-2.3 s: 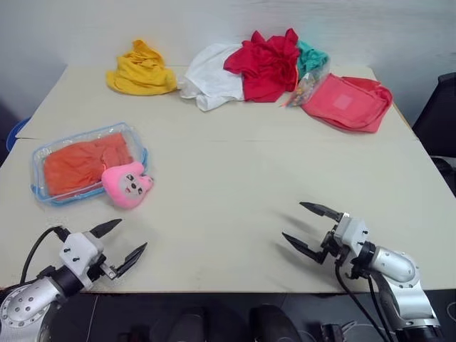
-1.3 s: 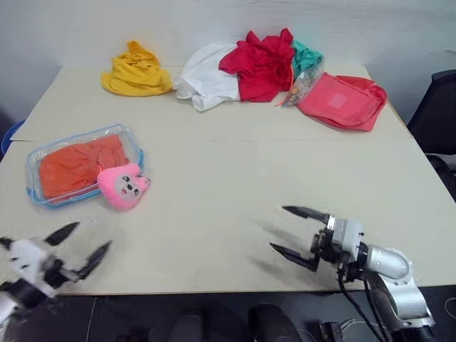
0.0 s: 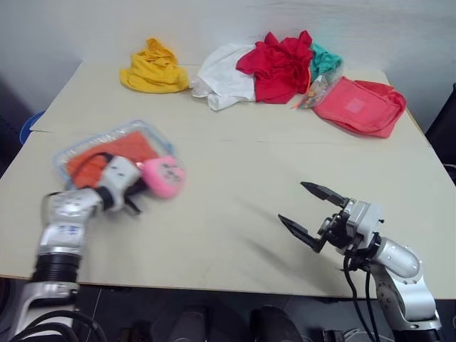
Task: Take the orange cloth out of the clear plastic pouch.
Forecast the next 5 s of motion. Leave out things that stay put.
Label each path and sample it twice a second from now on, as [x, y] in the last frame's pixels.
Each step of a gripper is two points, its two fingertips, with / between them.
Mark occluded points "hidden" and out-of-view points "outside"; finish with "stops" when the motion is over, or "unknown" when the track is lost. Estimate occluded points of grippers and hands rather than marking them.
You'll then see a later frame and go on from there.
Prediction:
clear plastic pouch with blue trim: [114, 160] [137, 165] [141, 169] [141, 171] [173, 170] [221, 176] [239, 182] stops
orange cloth: [112, 160] [136, 165] [142, 169] [142, 171] [172, 171] [218, 177] [235, 182] stops
pink plush keychain: [163, 177] [208, 182] [234, 185] [243, 186] [256, 191] [294, 205] [316, 215] [320, 221] [297, 230] [271, 237] [263, 240]
left gripper: [145, 178]/[148, 184] [163, 183]/[172, 195] [155, 185]/[172, 204] [164, 191]/[174, 202] [190, 197]/[194, 201] [227, 205]/[229, 209] [230, 211]/[232, 226] [211, 214]/[211, 245] [208, 218]/[211, 256] [234, 220]/[234, 260] [260, 222]/[257, 257]
right gripper: [300, 182]/[278, 214] [306, 185]/[283, 218] [306, 188]/[283, 221] [303, 187]/[280, 220] [310, 189]/[286, 220] [331, 200]/[305, 229] [338, 211]/[318, 234] [331, 220]/[323, 234] [306, 229]/[305, 240] [289, 230]/[288, 254] [311, 212]/[307, 249]

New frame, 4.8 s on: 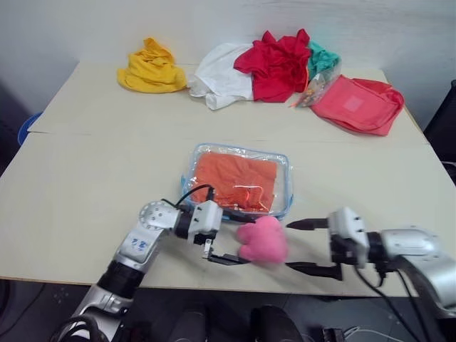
clear plastic pouch with blue trim: [239, 182] [239, 182] [238, 182] [243, 180] [255, 177] [260, 179] [263, 181] [267, 181] [268, 181] [271, 180] [275, 176]
orange cloth: [234, 182] [234, 182] [233, 182] [239, 178] [251, 174] [256, 177] [259, 178] [262, 179] [263, 179] [266, 179] [269, 175]
pink plush keychain: [263, 240] [264, 239] [263, 237] [247, 227] [214, 207] [188, 183] [172, 170] [175, 174] [182, 177] stops
left gripper: [256, 220]/[252, 261] [267, 225]/[265, 250] [256, 227]/[260, 240] [241, 219]/[245, 230] [207, 202]/[214, 209] [179, 178]/[189, 182] [158, 164]/[175, 170] [187, 169]/[194, 189] [242, 177]/[234, 209] [246, 170]/[243, 192] [248, 187]/[247, 191]
right gripper: [286, 226]/[285, 264] [350, 190]/[341, 226] [292, 187]/[293, 211] [285, 203]/[288, 208] [295, 205]/[296, 209] [301, 206]/[303, 211] [308, 205]/[308, 226] [312, 213]/[307, 251] [309, 225]/[299, 264] [310, 231]/[299, 269] [276, 217]/[258, 249]

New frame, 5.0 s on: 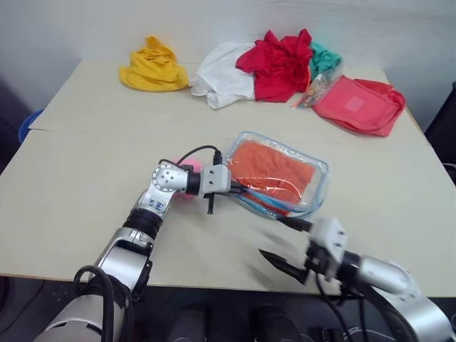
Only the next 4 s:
clear plastic pouch with blue trim: [275, 176] [277, 170] [273, 166] [268, 165] [271, 165] [273, 164] [247, 153] [248, 161] [242, 162]
orange cloth: [269, 175] [271, 168] [266, 164] [261, 162] [266, 164] [269, 205] [324, 197] [363, 198] [351, 203]
pink plush keychain: [185, 177] [185, 178] [182, 178] [181, 177] [182, 177] [184, 176] [187, 176] [182, 182] [176, 184]
left gripper: [248, 187]/[247, 191] [256, 180]/[255, 185] [256, 179]/[255, 183] [256, 180]/[255, 184] [256, 175]/[256, 178] [255, 160]/[256, 162] [237, 165]/[237, 168] [237, 177]/[238, 180] [199, 170]/[202, 203]
right gripper: [276, 217]/[258, 249] [268, 188]/[251, 203] [265, 182]/[253, 189] [255, 180]/[249, 185] [266, 181]/[263, 185] [279, 218]/[273, 228] [354, 194]/[351, 198] [380, 207]/[376, 213] [369, 206]/[351, 242]

